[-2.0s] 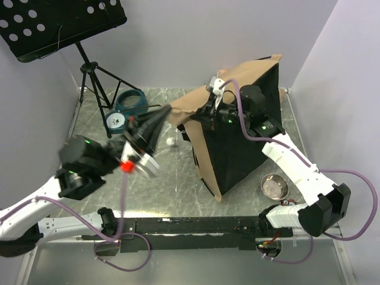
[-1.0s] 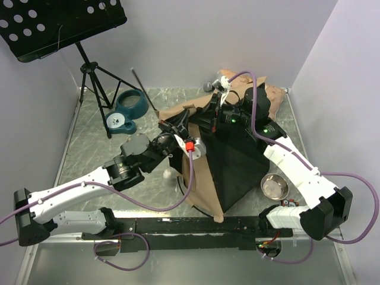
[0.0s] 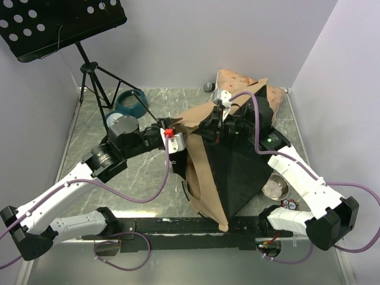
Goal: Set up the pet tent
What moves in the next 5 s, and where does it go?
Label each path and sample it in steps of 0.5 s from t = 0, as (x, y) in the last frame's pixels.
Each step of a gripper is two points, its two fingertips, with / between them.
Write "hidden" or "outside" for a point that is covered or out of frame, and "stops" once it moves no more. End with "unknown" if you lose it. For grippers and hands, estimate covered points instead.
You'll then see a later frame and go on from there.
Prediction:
robot's left gripper: (182, 119)/(186, 132) (185, 127)/(185, 127) (185, 128)/(185, 128) (185, 128)/(185, 128) (184, 123)/(186, 131) (183, 116)/(184, 118) (189, 115)/(190, 116) (191, 121)/(191, 121) (184, 105)/(184, 105) (193, 122)/(194, 122) (178, 88)/(186, 109)
robot's right gripper: (191, 130)/(191, 130) (191, 142)/(192, 128) (190, 141)/(192, 122) (191, 140)/(192, 123) (190, 129)/(190, 129) (188, 126)/(188, 126) (187, 129)/(187, 129) (187, 130)/(187, 130) (187, 129)/(187, 129) (188, 130)/(188, 130) (192, 129)/(192, 129)

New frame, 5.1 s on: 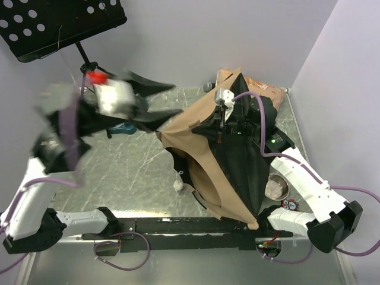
tan and black pet tent: (220, 150) (221, 150) (221, 150) (226, 148) (231, 146) (236, 144) stops
robot's left gripper: (175, 85)/(182, 107) (132, 88)/(139, 102) (149, 98)/(154, 110) (160, 103)/(160, 103) (183, 119)/(183, 119) (187, 134)/(187, 134) (189, 135)/(189, 135) (190, 136)/(190, 136) (188, 137)/(188, 137) (189, 136)/(189, 136) (190, 139)/(190, 139)
robot's right gripper: (192, 129)/(192, 129) (196, 126)/(196, 126) (196, 131)/(196, 131) (196, 132)/(196, 132) (194, 129)/(194, 129) (194, 130)/(194, 130) (194, 135)/(194, 135) (194, 136)/(194, 136) stops

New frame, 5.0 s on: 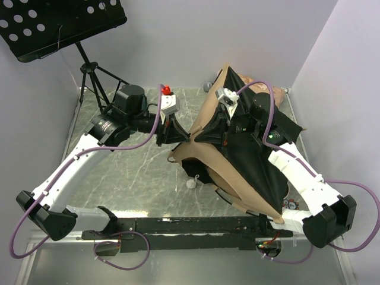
tan and black pet tent: (237, 145) (237, 145) (236, 146) (236, 146) (236, 145) (235, 145) (234, 148) (222, 151) (211, 154) (185, 131) (178, 73)
robot's left gripper: (190, 139)/(190, 139) (191, 140)/(191, 140) (190, 142)/(190, 142) (187, 143)/(187, 146) (183, 148)/(183, 148) (187, 151)/(187, 151) (160, 113)/(170, 129) (143, 121)/(155, 125) (161, 110)/(162, 112) (143, 75)/(143, 76) (122, 48)/(122, 48)
robot's right gripper: (194, 139)/(194, 139) (194, 139)/(194, 139) (190, 144)/(190, 144) (190, 145)/(190, 145) (190, 144)/(190, 144) (191, 150)/(191, 150) (192, 129)/(192, 129) (199, 97)/(199, 97) (199, 98)/(199, 98) (210, 108)/(219, 79) (242, 90)/(266, 74)

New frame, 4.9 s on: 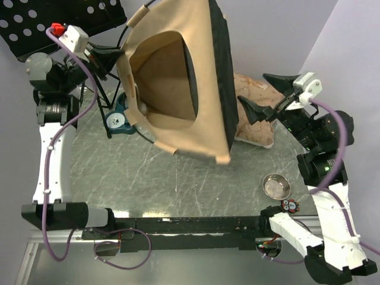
tan and black pet tent: (178, 76) (177, 64) (174, 57) (171, 50) (169, 44) (168, 39) (176, 70) (193, 109) (212, 121) (232, 114) (252, 106)
tan and white cushion: (248, 107) (242, 110) (237, 119) (231, 128) (229, 132) (194, 171) (178, 190) stops
robot's left gripper: (122, 49)/(122, 49) (117, 42)/(117, 42) (104, 32)/(104, 32) (96, 24)/(97, 24) (95, 22)/(96, 22) (91, 14)/(91, 14) (123, 32)/(123, 32) (190, 67)/(190, 67) (213, 91)/(213, 91) (190, 64)/(199, 91) (136, 51)/(162, 73)
robot's right gripper: (237, 93)/(261, 73) (236, 95)/(253, 89) (226, 122)/(237, 119) (229, 121)/(237, 119) (237, 102)/(250, 101) (193, 158)/(201, 152) (245, 121)/(258, 116) (242, 105)/(262, 78) (225, 105)/(234, 87) (239, 103)/(240, 103) (286, 105)/(287, 105)

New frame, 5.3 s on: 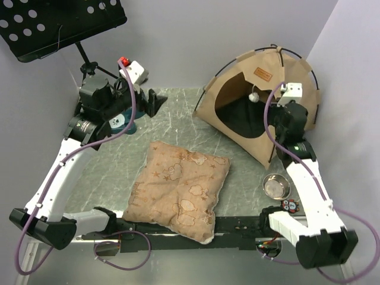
tan and black pet tent: (262, 102) (254, 119) stops
tan and white cushion: (178, 190) (178, 190) (178, 190) (178, 190) (178, 190) (169, 182) (161, 171) (176, 169) (176, 166) (180, 166) (195, 162)
robot's left gripper: (148, 80)/(166, 97) (143, 126)/(156, 137) (168, 167)/(163, 189) (181, 171)/(175, 191) (162, 144)/(165, 162) (142, 121)/(152, 136) (104, 56)/(126, 67) (130, 116)/(143, 131) (168, 155)/(168, 176) (173, 177)/(173, 179) (185, 163)/(185, 163)
robot's right gripper: (280, 108)/(280, 108) (251, 122)/(274, 120) (235, 148)/(251, 134) (235, 148)/(250, 130) (215, 217)/(202, 196) (193, 208)/(193, 208) (186, 146)/(186, 146) (188, 150)/(198, 142) (191, 140)/(203, 129) (223, 121)/(241, 104) (262, 114)/(287, 111)

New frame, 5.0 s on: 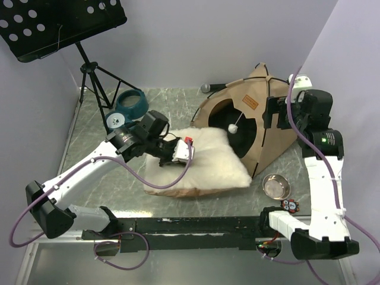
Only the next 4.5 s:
tan and black pet tent: (254, 119) (247, 119) (240, 120) (234, 120) stops
tan and white cushion: (195, 162) (198, 159) (202, 155) (196, 151) (191, 156) (192, 152) (195, 143) (196, 142) (195, 146) (197, 145)
black microphone with silver head: (224, 87) (215, 88) (207, 89) (202, 90) stops
robot's left gripper: (187, 163)/(187, 163) (198, 149)/(198, 149) (199, 155)/(199, 155) (188, 142)/(188, 158) (206, 166)/(200, 190) (206, 181)/(201, 198) (212, 139)/(212, 139) (216, 130)/(217, 131) (188, 114)/(202, 129) (159, 158)/(174, 160)
robot's right gripper: (263, 115)/(288, 112) (255, 118)/(263, 118) (241, 121)/(241, 121) (237, 127)/(242, 125) (232, 147)/(246, 142) (232, 150)/(234, 150) (233, 148)/(234, 148) (230, 150)/(231, 150) stops

